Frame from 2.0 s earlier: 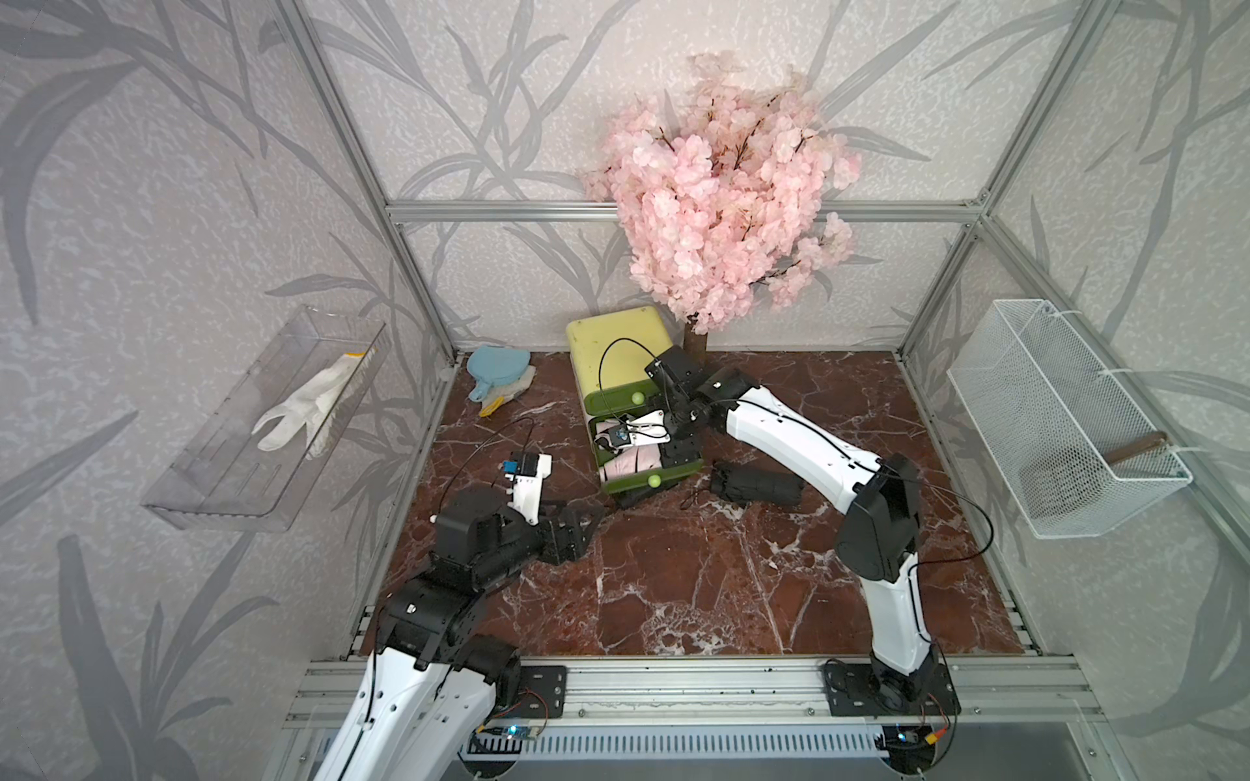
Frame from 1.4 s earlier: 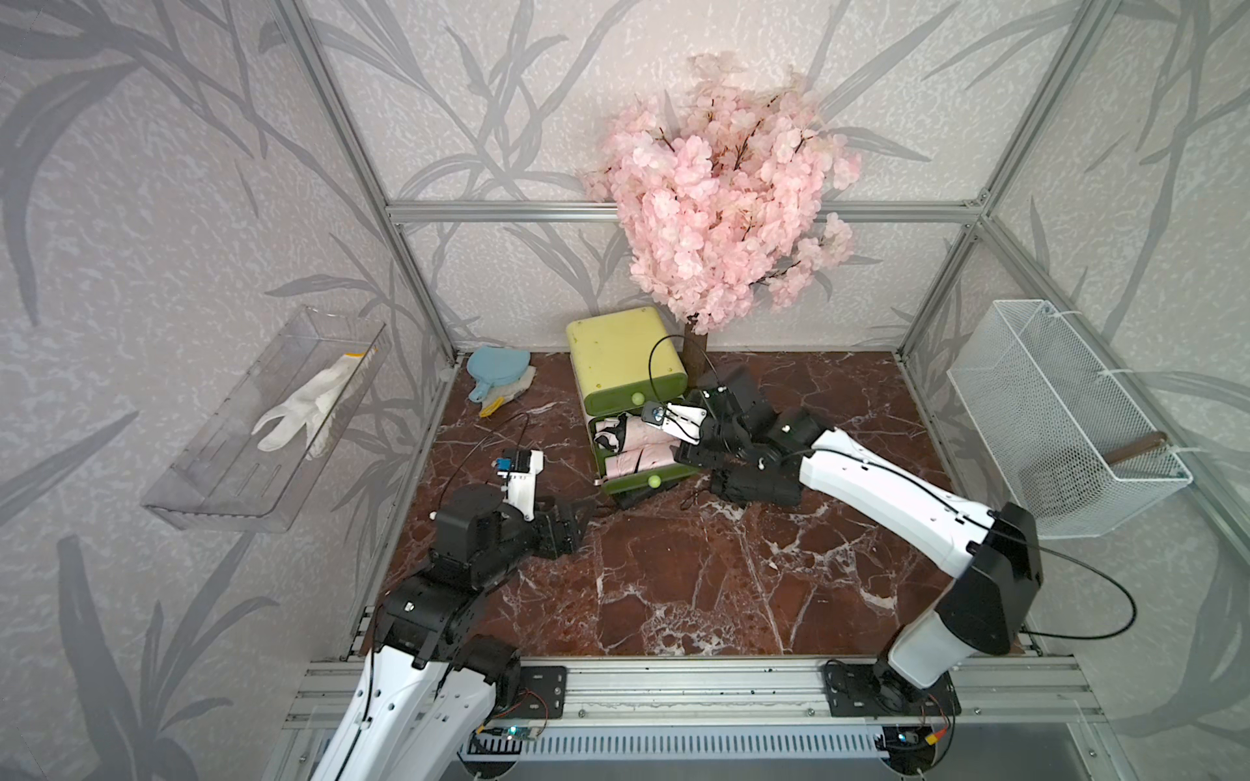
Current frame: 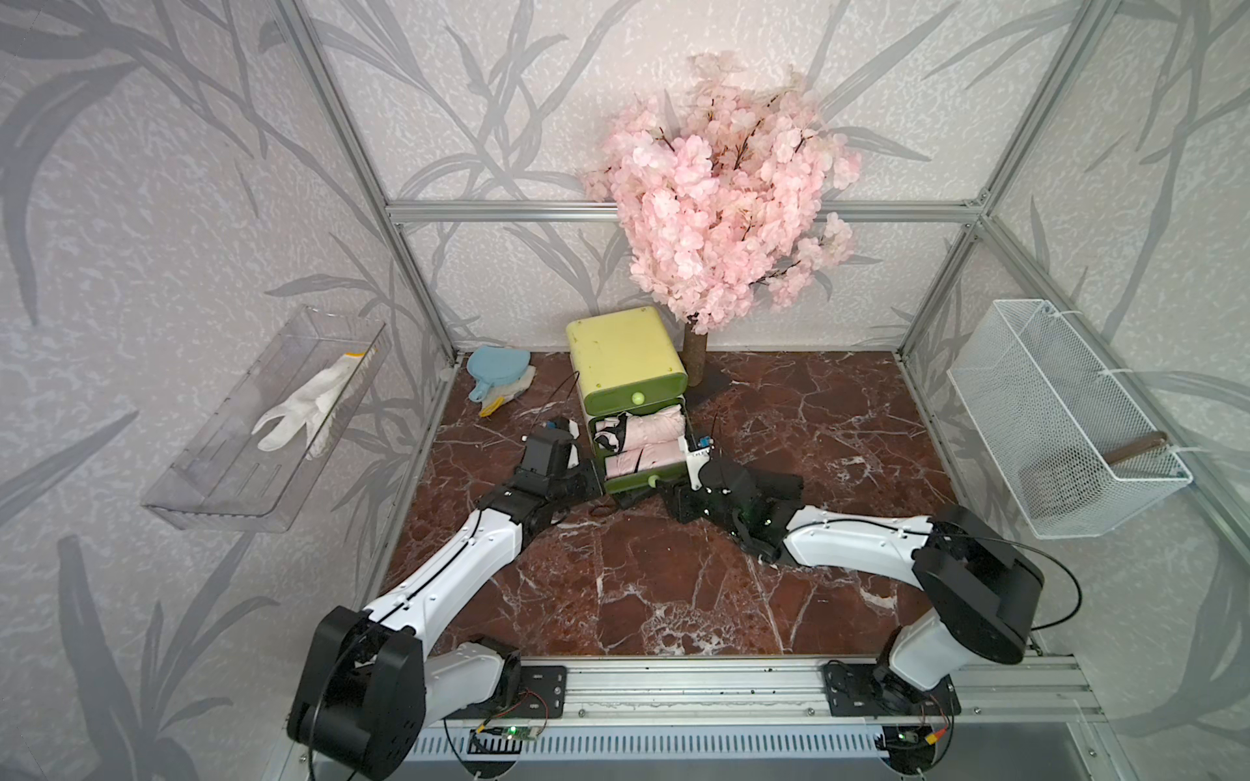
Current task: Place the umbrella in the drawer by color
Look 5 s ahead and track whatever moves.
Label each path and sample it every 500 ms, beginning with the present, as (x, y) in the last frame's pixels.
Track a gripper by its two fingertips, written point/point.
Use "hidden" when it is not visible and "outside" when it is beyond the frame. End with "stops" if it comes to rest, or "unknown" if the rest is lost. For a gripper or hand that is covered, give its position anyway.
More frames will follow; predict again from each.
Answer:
green middle drawer: (641, 451) (644, 451) (650, 451) (650, 451) (649, 451) (648, 451) (648, 451) (646, 446) (639, 433) (635, 422) (632, 414)
pink folded umbrella with dark band: (644, 459) (652, 457) (660, 457) (662, 457) (662, 457) (661, 457) (659, 457) (655, 451) (648, 437) (641, 422) (635, 412)
robot's left gripper: (601, 474)/(602, 473) (631, 446)/(632, 446) (628, 455)/(647, 453) (619, 427)/(647, 426) (589, 350)/(623, 348) stops
robot's right gripper: (658, 482)/(682, 474) (666, 481)/(691, 471) (674, 482)/(701, 471) (677, 485)/(703, 474) (694, 490)/(721, 482) (666, 498)/(691, 488) (656, 480)/(680, 474) (655, 480)/(666, 477) (646, 460)/(657, 457) (639, 439)/(651, 436) (631, 423)/(644, 420)

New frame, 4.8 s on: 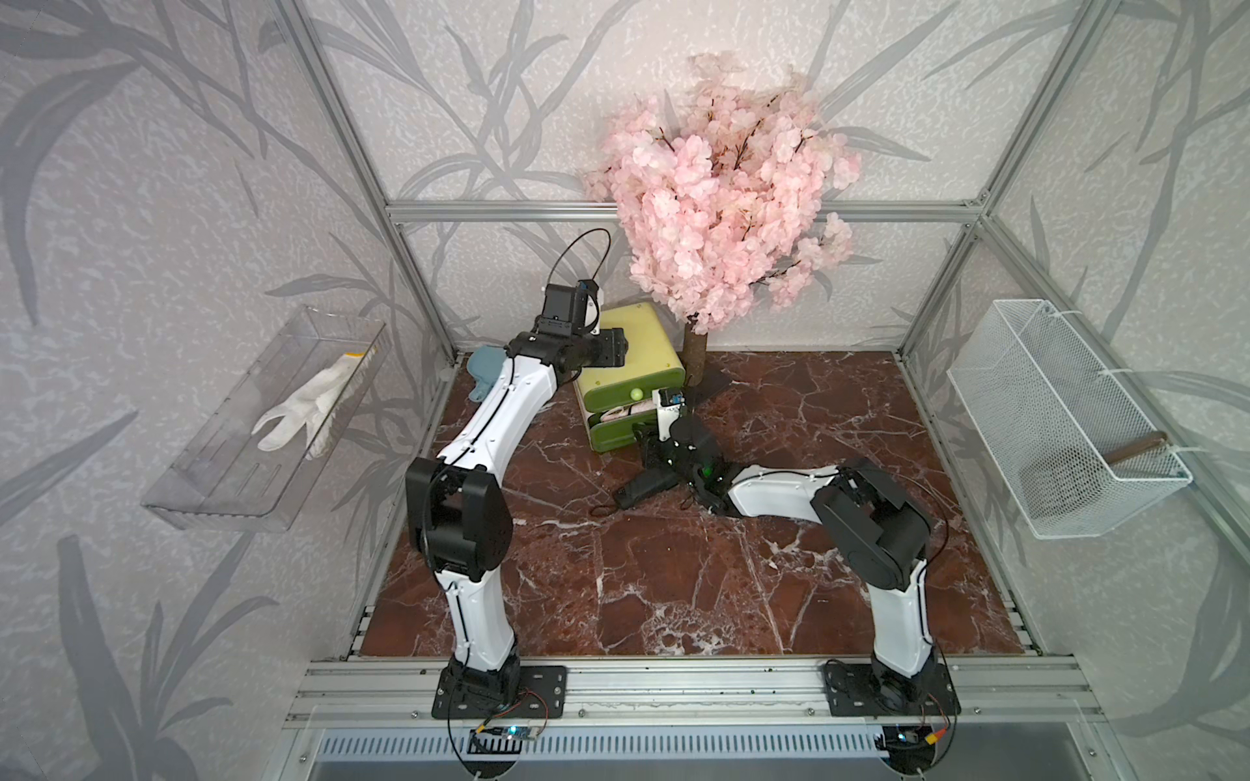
robot's left gripper: (595, 346)/(627, 345) (596, 346)/(627, 345) (597, 346)/(629, 345) (597, 348)/(629, 346) (600, 377)/(622, 376) (618, 401)/(627, 401) (628, 413)/(631, 413) (633, 425)/(635, 425) (632, 410)/(633, 410) (630, 414)/(631, 414) (636, 403)/(642, 404)

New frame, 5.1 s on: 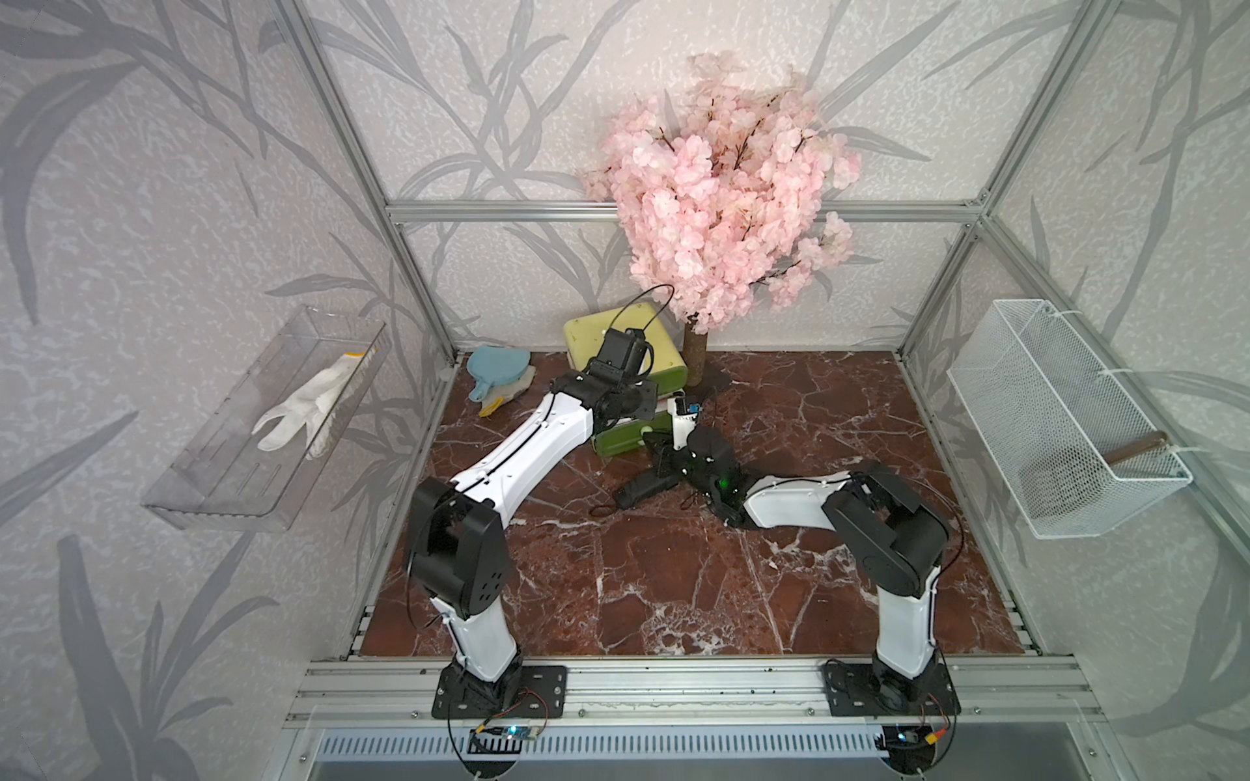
robot's left gripper: (636, 395)/(645, 396) (623, 365)/(642, 367) (609, 375)/(630, 376) (593, 377)/(624, 376) (562, 307)/(598, 302) (573, 316)/(607, 313) stops
robot's right gripper: (643, 435)/(652, 433) (633, 419)/(642, 417) (626, 411)/(637, 409) (637, 430)/(653, 427) (637, 433)/(659, 430) (634, 430)/(657, 428) (621, 428)/(644, 429) (640, 441)/(662, 445) (619, 434)/(638, 435) (629, 429)/(643, 430) (629, 431)/(640, 433)

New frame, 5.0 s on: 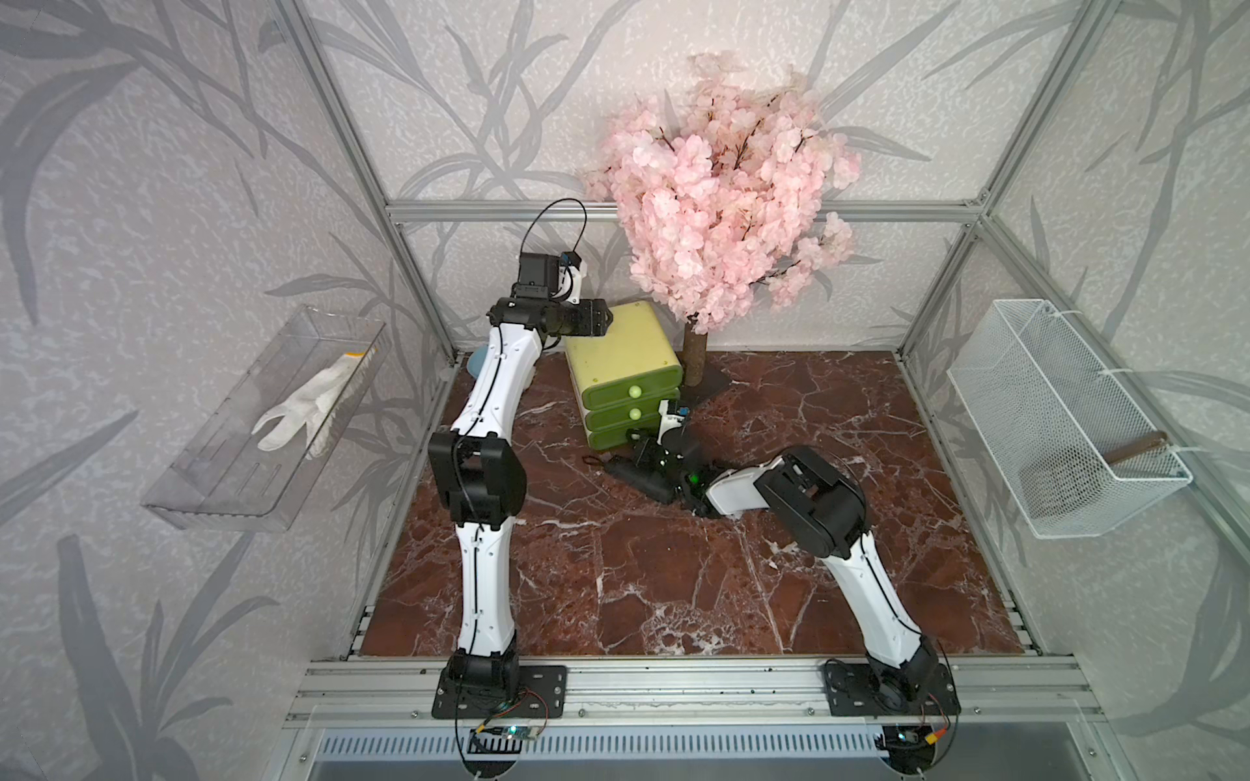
slim black folded umbrella: (641, 478) (645, 485) (654, 497) stops
robot's right gripper: (629, 431)/(640, 433) (634, 434)/(642, 436) (645, 455)/(653, 457) (642, 445)/(654, 449) (642, 431)/(654, 433) (633, 415)/(641, 415) (632, 414)/(641, 414) (627, 422)/(646, 422) stops

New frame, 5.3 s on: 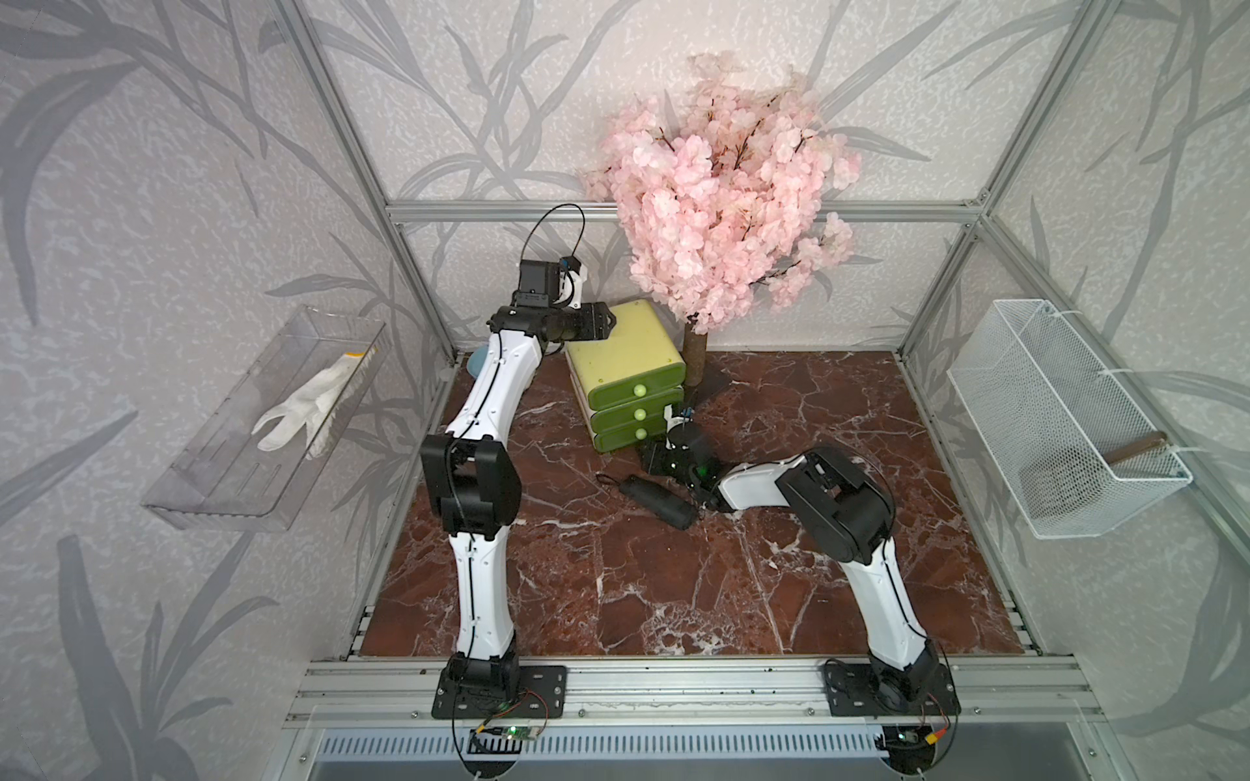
robot's left gripper: (586, 323)/(615, 321) (586, 323)/(615, 321) (586, 323)/(615, 320) (586, 323)/(615, 320) (586, 323)/(615, 320) (586, 323)/(615, 320) (586, 323)/(615, 320) (584, 327)/(613, 323) (584, 330)/(612, 324) (580, 337)/(610, 332) (560, 362)/(594, 355)
robot's right gripper: (638, 444)/(655, 446) (630, 433)/(646, 435) (650, 442)/(651, 443) (643, 442)/(655, 445) (638, 424)/(649, 430) (636, 425)/(642, 432) (637, 426)/(642, 431) (649, 441)/(655, 445) (657, 456)/(662, 461) (659, 465)/(667, 469) (661, 485)/(697, 486)

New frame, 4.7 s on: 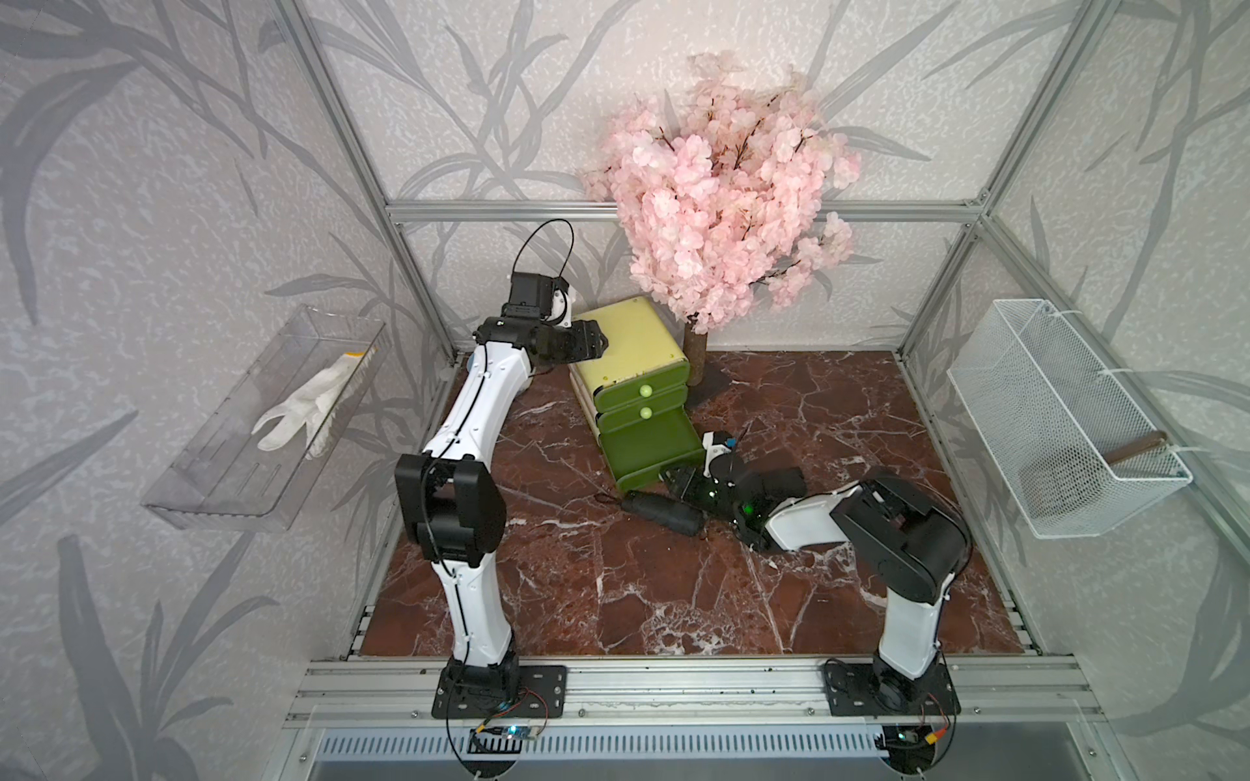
slim black folded umbrella: (662, 512) (662, 512) (662, 512) (662, 512) (662, 513) (663, 498) (665, 453) (660, 443) stops
robot's left gripper: (576, 348)/(607, 342) (548, 377)/(584, 370) (546, 472)/(583, 469) (542, 486)/(580, 485) stops
robot's right gripper: (661, 470)/(676, 478) (655, 486)/(692, 467) (667, 539)/(678, 498) (666, 536)/(669, 502) (671, 533)/(672, 503) (682, 529)/(681, 516) (677, 453)/(674, 438) (679, 439)/(675, 425) (682, 429)/(678, 417) (666, 443)/(659, 419) (666, 439)/(662, 406)

